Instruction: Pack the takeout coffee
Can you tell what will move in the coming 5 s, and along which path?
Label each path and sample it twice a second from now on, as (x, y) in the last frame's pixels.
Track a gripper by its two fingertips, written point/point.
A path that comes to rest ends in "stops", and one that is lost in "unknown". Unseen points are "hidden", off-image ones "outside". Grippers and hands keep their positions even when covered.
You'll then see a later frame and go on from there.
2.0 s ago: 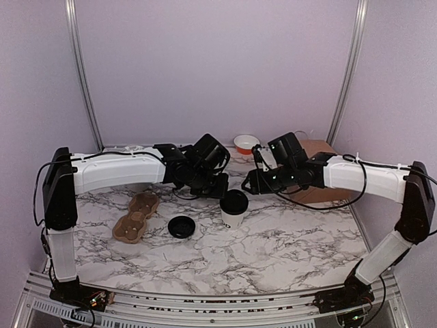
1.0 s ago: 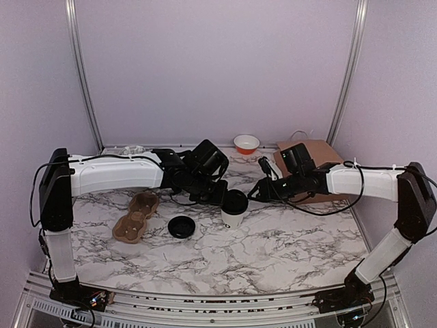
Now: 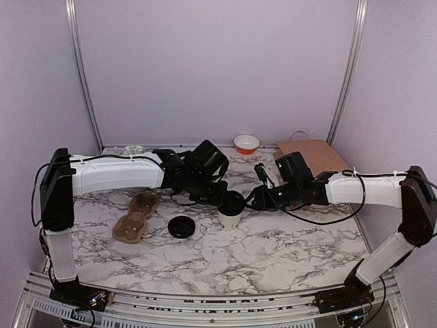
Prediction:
robot's left gripper: (218, 200)/(225, 201) (217, 199)/(224, 200) (218, 200)/(225, 201) (218, 200)/(225, 201) (219, 200)/(225, 201) (220, 199)/(226, 201) (222, 198)/(228, 200) (224, 198)/(230, 200) stops
robot's right gripper: (244, 205)/(251, 205) (250, 203)/(258, 205) (246, 195)/(254, 197) (244, 194)/(252, 195) (243, 194)/(250, 196) (244, 200)/(251, 201) (245, 204)/(253, 205) (252, 197)/(260, 199) (247, 194)/(255, 196) (245, 196)/(253, 198) (250, 201)/(257, 203)

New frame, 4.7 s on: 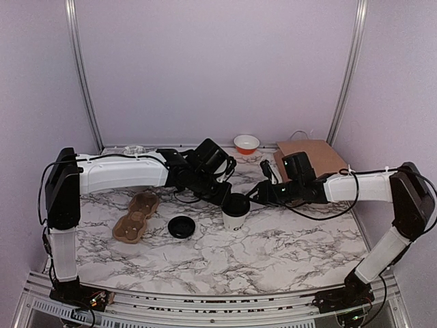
robot's right gripper: (247, 199)/(254, 201) (251, 200)/(258, 202) (254, 200)/(262, 202) (251, 202)/(259, 204) (247, 209)/(255, 210) (250, 209)/(258, 210) (247, 199)/(255, 201) (246, 203)/(254, 205) (246, 203)/(253, 205) (250, 201)/(257, 204) (247, 207)/(254, 209)

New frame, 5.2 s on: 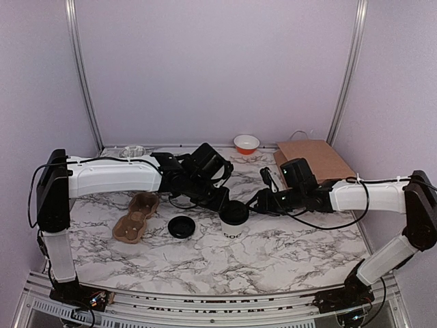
robot's left gripper: (222, 206)/(229, 208) (223, 201)/(230, 203) (206, 206)/(213, 206) (213, 206)/(220, 206) (215, 207)/(221, 206) (217, 211)/(223, 211) (217, 213)/(222, 213) (217, 208)/(223, 209) (215, 208)/(221, 208) (208, 214)/(214, 215) (217, 226)/(223, 227)
robot's right gripper: (246, 208)/(254, 209) (245, 197)/(254, 198) (246, 198)/(254, 198) (243, 203)/(252, 202) (239, 207)/(247, 206) (239, 209)/(246, 208) (239, 209)/(245, 209) (240, 207)/(247, 207) (234, 203)/(242, 203) (237, 198)/(247, 197) (239, 197)/(249, 195)

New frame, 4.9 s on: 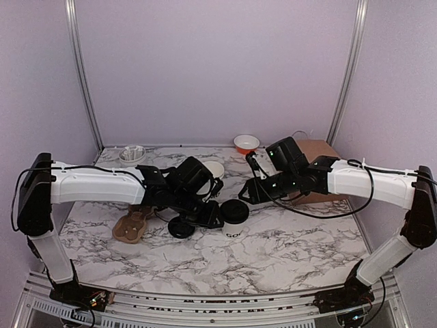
white paper coffee cup with black lid: (234, 218) (234, 214) (234, 210) (234, 208) stops
robot's left gripper: (217, 225)/(223, 226) (218, 223)/(224, 224) (215, 206)/(221, 206) (210, 205)/(216, 204) (210, 197)/(216, 196) (215, 198)/(221, 197) (216, 199)/(222, 199) (218, 201)/(223, 200) (218, 202)/(223, 201) (219, 199)/(225, 199) (218, 192)/(224, 193)
robot's right gripper: (239, 197)/(249, 195) (239, 197)/(249, 195) (241, 198)/(251, 197) (243, 197)/(253, 196) (246, 193)/(256, 193) (245, 195)/(255, 194) (245, 194)/(254, 193) (243, 195)/(253, 195) (244, 198)/(253, 198) (245, 196)/(254, 196) (244, 183)/(254, 183)

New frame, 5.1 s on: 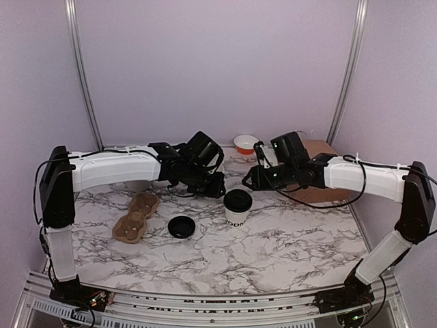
robot's left gripper: (217, 193)/(225, 194) (222, 192)/(229, 192) (223, 194)/(229, 194) (223, 193)/(229, 194) (236, 169)/(236, 169) (237, 175)/(237, 175) (233, 190)/(233, 190) (233, 190)/(233, 190) (233, 190)/(233, 190) (231, 187)/(231, 187) (229, 183)/(229, 183)
robot's right gripper: (244, 182)/(252, 182) (242, 185)/(242, 185) (238, 189)/(238, 189) (238, 194)/(238, 195) (240, 174)/(241, 174) (248, 169)/(248, 169) (248, 172)/(248, 172) (241, 178)/(241, 178) (239, 194)/(240, 195) stops

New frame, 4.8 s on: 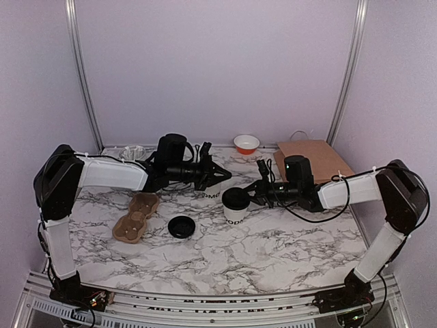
robot's left gripper: (231, 177)/(231, 177) (227, 191)/(227, 191) (229, 184)/(229, 184) (228, 193)/(228, 193) (228, 193)/(228, 193) (228, 193)/(228, 193) (229, 193)/(229, 193) (230, 190)/(231, 189) (201, 155)/(223, 147) (167, 145)/(194, 139) (164, 147)/(191, 142)
robot's right gripper: (239, 194)/(239, 194) (239, 194)/(239, 194) (239, 194)/(239, 194) (239, 192)/(239, 192) (241, 187)/(241, 187) (242, 182)/(242, 182) (241, 189)/(241, 189) (243, 176)/(244, 177) (232, 170)/(255, 169) (227, 193)/(253, 185) (223, 198)/(246, 189)

